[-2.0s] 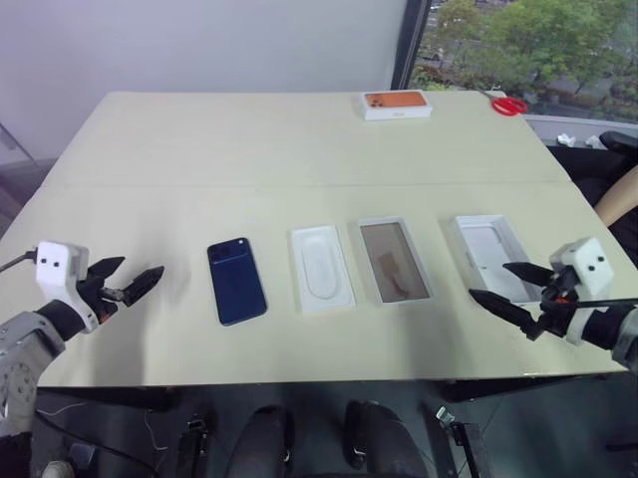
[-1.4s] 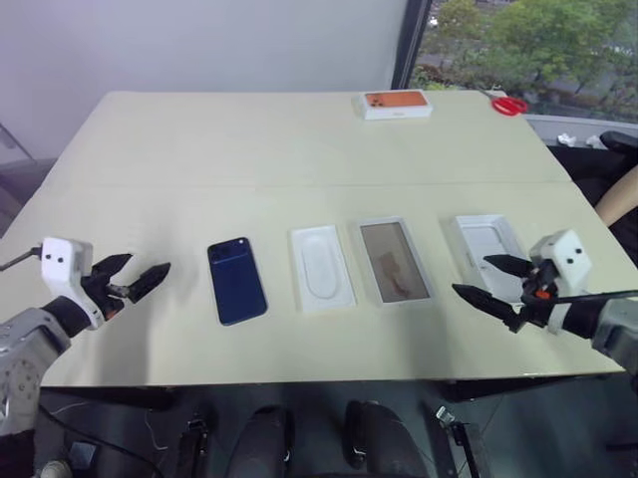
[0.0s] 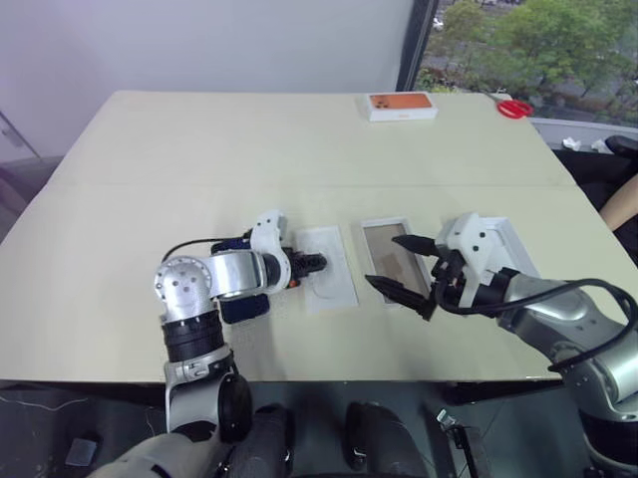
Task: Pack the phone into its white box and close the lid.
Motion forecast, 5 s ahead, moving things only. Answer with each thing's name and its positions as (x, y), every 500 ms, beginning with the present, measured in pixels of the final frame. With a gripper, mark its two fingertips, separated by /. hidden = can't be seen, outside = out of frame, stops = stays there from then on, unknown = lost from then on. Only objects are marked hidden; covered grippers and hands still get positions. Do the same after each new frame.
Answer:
white moulded insert tray: (327, 268) (325, 259) (351, 234) (400, 258) (401, 253) (404, 261) (397, 259) (395, 259) (392, 259) stops
white box lid with blue phone picture: (502, 262) (504, 262) (512, 266) (506, 263) (506, 263) (505, 262) (500, 260) (498, 258) (494, 256) stops
left gripper: (310, 267)/(327, 262) (305, 258)/(308, 255) (327, 234)/(330, 231) (386, 246)/(390, 242) (389, 242)/(397, 237) (365, 246)/(386, 243) (291, 232)/(315, 248) (284, 259)/(300, 289) (266, 258)/(285, 284) (231, 242)/(258, 260) (183, 245)/(218, 250)
right gripper: (364, 276)/(391, 239) (367, 279)/(393, 242) (407, 289)/(437, 251) (440, 294)/(470, 257) (440, 292)/(471, 256) (435, 283)/(462, 251) (413, 246)/(416, 238) (386, 242)/(384, 238) (368, 246)/(366, 242) (346, 252)/(344, 248) (315, 266)/(313, 262)

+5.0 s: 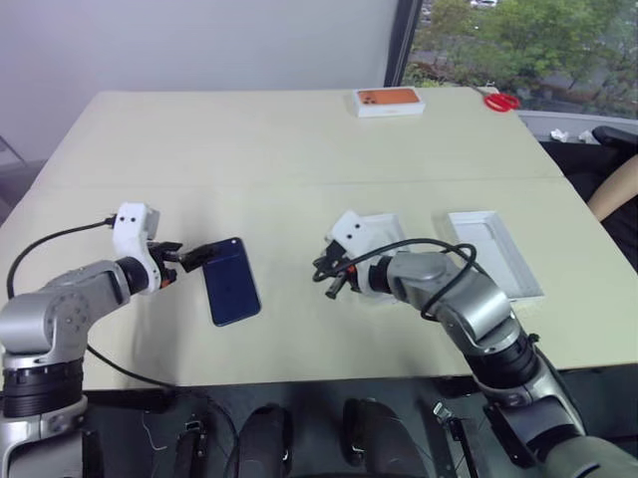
white moulded insert tray: (388, 259) (388, 259) (388, 259) (388, 259) (388, 259) (403, 260) (403, 260) (403, 260) (403, 260) (406, 260) hidden
dark blue phone: (230, 282) (230, 282) (246, 276) (245, 273) (249, 266) (333, 217) (397, 235) (397, 250) (395, 252) (410, 255) (405, 261)
white box base with brown interior: (388, 260) (388, 260) (388, 260) (388, 260) (388, 260) (403, 262) stops
white box lid with blue phone picture: (492, 256) (492, 258) (494, 259) (491, 257) (490, 255) (506, 262) stops
left gripper: (183, 245)/(218, 250) (203, 274)/(229, 267) (228, 283)/(254, 272) (237, 295)/(265, 285) (241, 290)/(247, 285) (331, 242)/(336, 237) (393, 252)/(399, 248) (396, 263)/(408, 259) (397, 259)/(424, 253) (391, 252)/(423, 245) (336, 227)/(362, 218)
right gripper: (315, 266)/(313, 262) (269, 292)/(268, 288) (267, 296)/(266, 292) (267, 294)/(266, 290) (297, 272)/(296, 268) (386, 256)/(384, 253) (446, 264)/(445, 261) (457, 272)/(455, 269) (456, 269)/(454, 266) (448, 264)/(446, 261) (448, 261)/(446, 258)

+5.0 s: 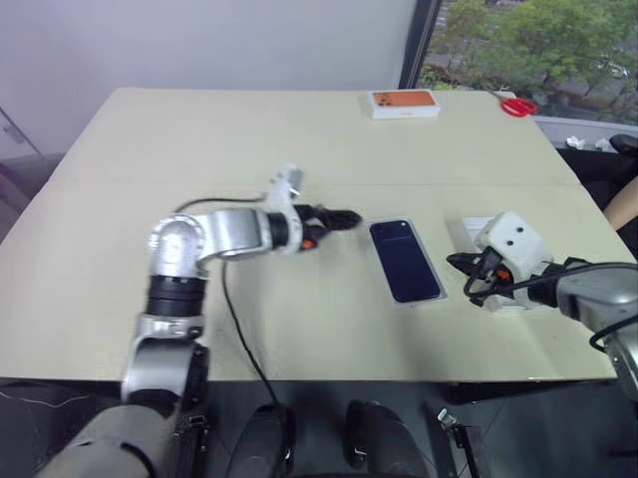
dark blue phone: (405, 261) (405, 261) (403, 261) (400, 263) (400, 265) (398, 265) (393, 264) (389, 262) (387, 261) (387, 261) (393, 262)
white box base with brown interior: (405, 262) (405, 262) (403, 262) (400, 264) (400, 266) (398, 266) (394, 265) stops
white box lid with blue phone picture: (506, 262) (506, 262) (506, 262) (503, 262) (503, 262) (501, 261) (453, 226) (369, 200) (345, 239) (354, 247) (379, 256)
left gripper: (336, 227)/(362, 218) (320, 258)/(323, 255) (371, 280)/(373, 278) (361, 277)/(363, 275) (344, 270)/(346, 268) (332, 275)/(334, 272) (307, 271)/(309, 269) (280, 252)/(282, 250) (298, 251)/(301, 249) (342, 254)/(345, 251) (376, 261)/(378, 258)
right gripper: (448, 261)/(446, 258) (456, 258)/(454, 255) (438, 279)/(436, 276) (451, 271)/(456, 266) (470, 261)/(483, 253) (467, 271)/(483, 274) (437, 247)/(444, 249) (361, 222)/(370, 225) (339, 236)/(351, 239) (366, 212)/(378, 213) (412, 214)/(419, 214)

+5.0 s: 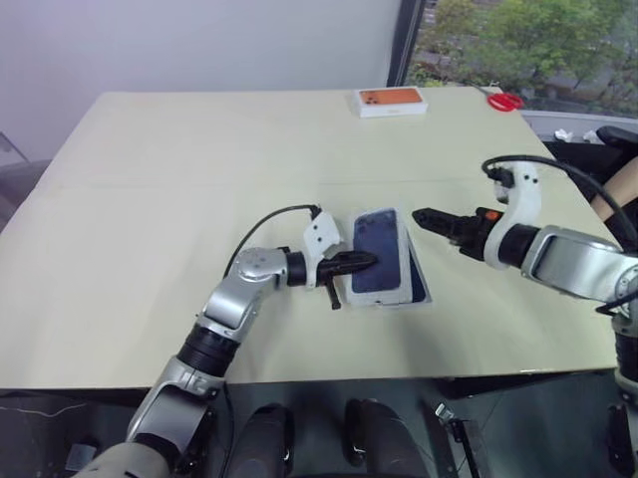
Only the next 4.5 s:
white box lid with blue phone picture: (379, 256) (377, 253) (381, 252) (388, 256) (398, 259) (398, 259) (398, 261) (399, 263) (396, 265) (394, 264)
left gripper: (376, 261)/(378, 258) (309, 234)/(312, 231) (342, 261)/(345, 258) (357, 277)/(359, 275) (367, 279)/(369, 277) (369, 278)/(372, 276) (370, 265)/(372, 263) (375, 218)/(377, 215) (369, 229)/(371, 226) (344, 215)/(346, 212)
right gripper: (412, 214)/(419, 214) (434, 240)/(437, 239) (415, 253)/(416, 251) (414, 259)/(415, 256) (425, 264)/(426, 260) (425, 266)/(426, 263) (427, 268)/(428, 265) (432, 275)/(434, 272) (419, 291)/(421, 288) (430, 264)/(432, 261)

